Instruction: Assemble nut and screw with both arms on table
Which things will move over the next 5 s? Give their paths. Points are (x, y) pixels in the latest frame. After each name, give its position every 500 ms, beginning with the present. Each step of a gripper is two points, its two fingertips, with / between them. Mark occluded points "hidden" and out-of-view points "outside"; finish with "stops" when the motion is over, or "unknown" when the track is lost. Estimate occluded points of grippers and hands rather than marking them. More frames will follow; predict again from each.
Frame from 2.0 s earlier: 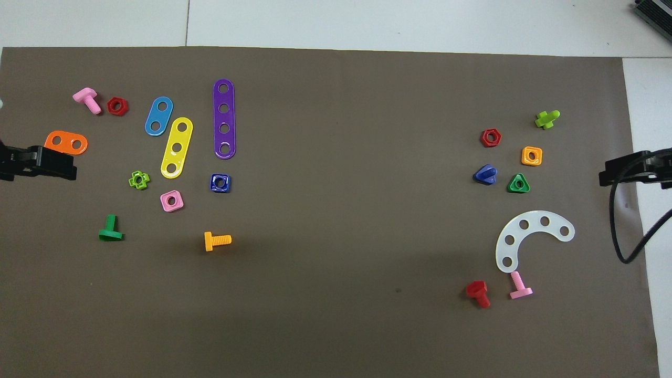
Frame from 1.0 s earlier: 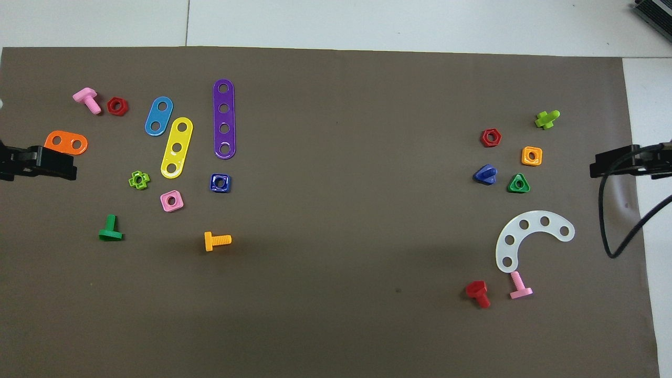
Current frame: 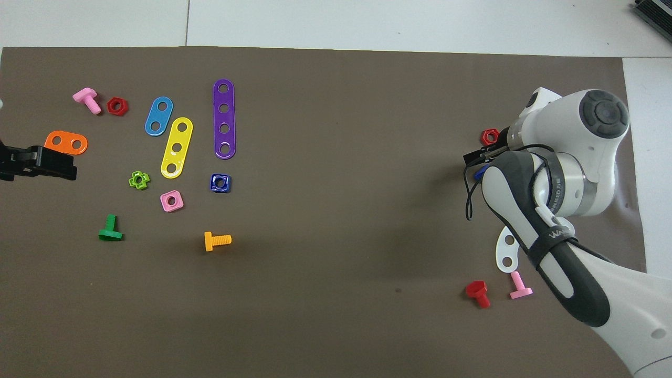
blue triangular-head screw: (485, 174) (485, 174) (485, 174) (485, 174) (447, 165) (398, 158) hidden hidden (310, 176) stops
robot's left gripper: (69, 172)/(9, 174) (69, 172)/(9, 174) (69, 172)/(9, 174) (69, 172)/(9, 174) (69, 172)/(9, 174) (72, 174)/(13, 175) (83, 174)/(26, 175) (143, 166)/(95, 167) (194, 167)/(155, 166) (220, 179)/(187, 179) (233, 181)/(204, 181)
robot's right gripper: (506, 152)/(473, 164) (496, 167)/(479, 173) (494, 169)/(478, 175) (489, 171)/(482, 173) (466, 156)/(458, 157) (357, 160)/(349, 160) (318, 167)/(311, 166) (315, 173)/(307, 173) (345, 155)/(310, 151) (476, 124)/(429, 115) (591, 168)/(539, 161)

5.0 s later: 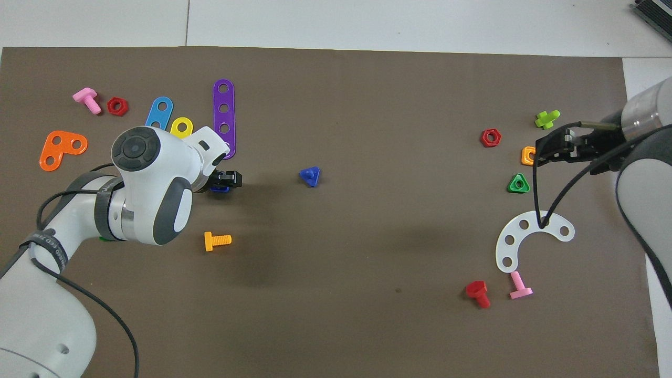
blue square nut: (220, 183) (220, 183) (220, 183) (225, 171) (248, 161) (304, 169) (307, 171) (309, 173) (310, 174) (308, 179) (306, 185)
robot's left gripper: (233, 181)/(204, 181) (231, 180)/(207, 180) (228, 180)/(211, 180) (234, 168)/(216, 169) (288, 161)/(269, 163) (313, 167)/(294, 170) (316, 169)/(297, 173) (319, 172)/(300, 175) (318, 171)/(299, 174) (315, 180)/(297, 183) (323, 175)/(287, 182)
robot's right gripper: (591, 168)/(539, 161) (646, 193)/(596, 188) (652, 181)/(600, 177) (654, 178)/(601, 174) (649, 177)/(596, 174) (653, 193)/(599, 188) (649, 193)/(594, 188) (658, 187)/(602, 181) stops

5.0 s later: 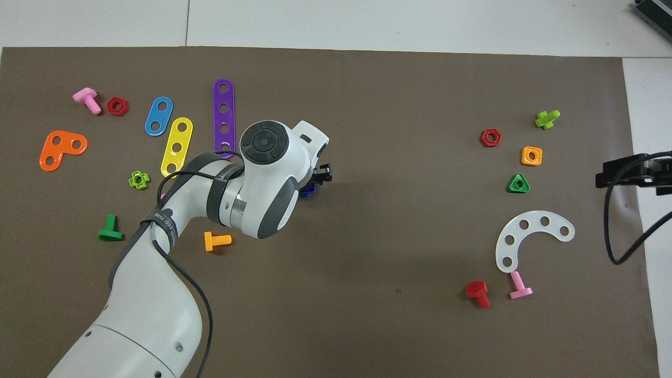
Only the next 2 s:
robot's left gripper: (323, 175)/(287, 182) (253, 129)/(212, 140) (122, 151)/(71, 156) (76, 167)/(21, 171) (73, 176)/(12, 179)

